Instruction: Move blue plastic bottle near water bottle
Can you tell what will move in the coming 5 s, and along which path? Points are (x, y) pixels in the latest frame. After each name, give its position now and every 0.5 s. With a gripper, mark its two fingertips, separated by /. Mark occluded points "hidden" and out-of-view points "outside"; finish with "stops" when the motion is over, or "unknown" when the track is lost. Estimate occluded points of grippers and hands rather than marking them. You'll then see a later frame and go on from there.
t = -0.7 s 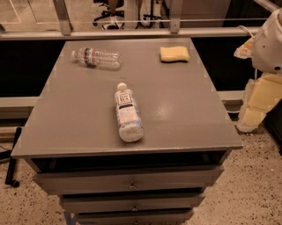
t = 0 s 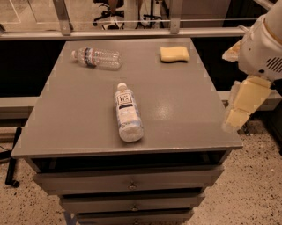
blue-labelled plastic tea bottle: (129, 113) (129, 113) (129, 113) (129, 113) (129, 113) (129, 113) (125, 107) (120, 98) (119, 94) (119, 93) (126, 78)
robot gripper: (229, 129)/(225, 57) (176, 126)/(185, 59) (144, 125)/(161, 65) (123, 124)/(145, 74) (101, 123)/(130, 83) (102, 131)/(134, 102) (111, 123)/(130, 103) (116, 111)/(126, 95) (117, 108)/(126, 92) (118, 107)/(127, 91) (126, 93)/(134, 77)

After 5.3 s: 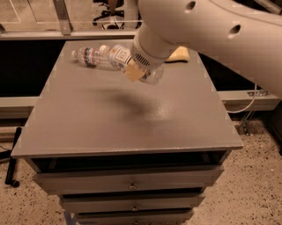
blue-labelled plastic tea bottle: (133, 64) (140, 28) (137, 8) (128, 10) (120, 20) (121, 31) (125, 40) (128, 45) (130, 50) (132, 52) (133, 53)
robot gripper: (133, 80)/(141, 64) (141, 44)/(149, 28) (140, 23)/(148, 8) (132, 23)/(140, 9) (125, 33)/(132, 19) (125, 44)/(132, 30) (129, 51)/(135, 39) (132, 56)/(138, 43) (134, 59)/(140, 47) (135, 64)/(142, 48) (134, 72)/(145, 44)

